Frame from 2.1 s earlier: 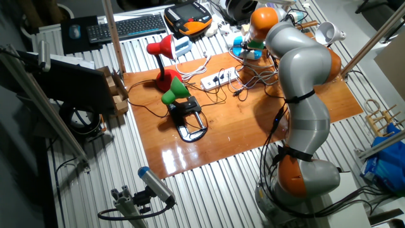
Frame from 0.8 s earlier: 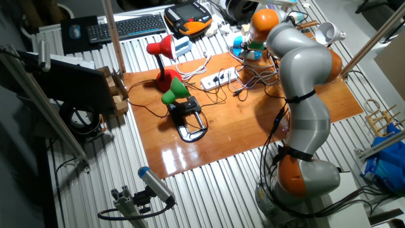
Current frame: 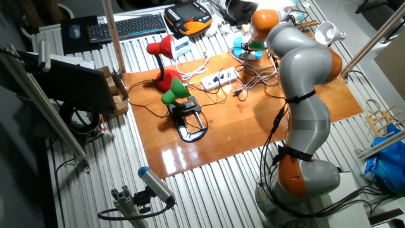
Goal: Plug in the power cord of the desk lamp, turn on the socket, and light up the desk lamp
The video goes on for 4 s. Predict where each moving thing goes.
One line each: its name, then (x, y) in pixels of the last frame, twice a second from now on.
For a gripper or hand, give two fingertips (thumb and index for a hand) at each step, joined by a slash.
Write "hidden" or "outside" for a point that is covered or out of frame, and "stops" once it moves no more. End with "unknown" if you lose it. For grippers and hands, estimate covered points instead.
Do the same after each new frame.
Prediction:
human hand: outside outside outside outside outside outside (123, 9)/(130, 11) (134, 18)/(141, 21) (139, 21)/(146, 23)
gripper: (248, 53)/(248, 53) (248, 51)/(248, 51) (246, 53)/(246, 53) (242, 57)/(242, 57) (237, 60)/(237, 60) (236, 63)/(236, 63) stops

